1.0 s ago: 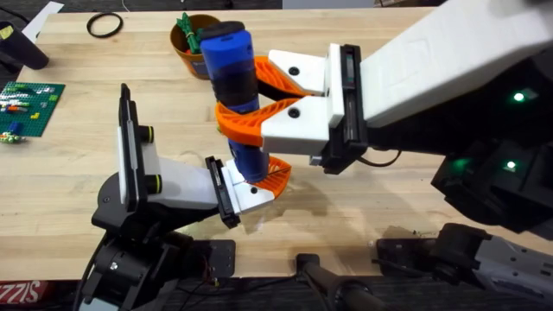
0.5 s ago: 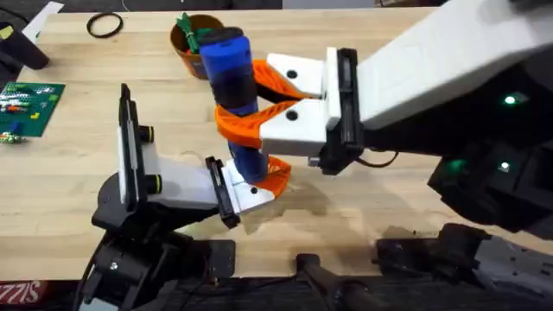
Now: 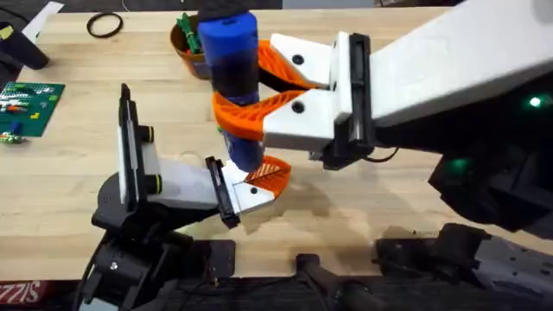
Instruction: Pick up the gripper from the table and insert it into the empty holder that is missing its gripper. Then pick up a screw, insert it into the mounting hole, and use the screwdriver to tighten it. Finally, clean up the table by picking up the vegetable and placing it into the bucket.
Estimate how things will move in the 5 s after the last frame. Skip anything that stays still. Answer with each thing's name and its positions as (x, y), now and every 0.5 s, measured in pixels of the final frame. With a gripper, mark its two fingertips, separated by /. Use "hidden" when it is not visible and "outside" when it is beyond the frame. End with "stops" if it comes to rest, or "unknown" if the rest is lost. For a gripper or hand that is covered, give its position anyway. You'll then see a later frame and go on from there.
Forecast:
blue electric screwdriver: (235, 83) (222, 79) (223, 76) (225, 73) (229, 72) (231, 76) stops
right gripper: (214, 98)/(224, 56) (203, 95)/(212, 54) (203, 90)/(214, 50) (204, 84)/(217, 45) (209, 80)/(220, 44) (211, 83)/(222, 48) stops

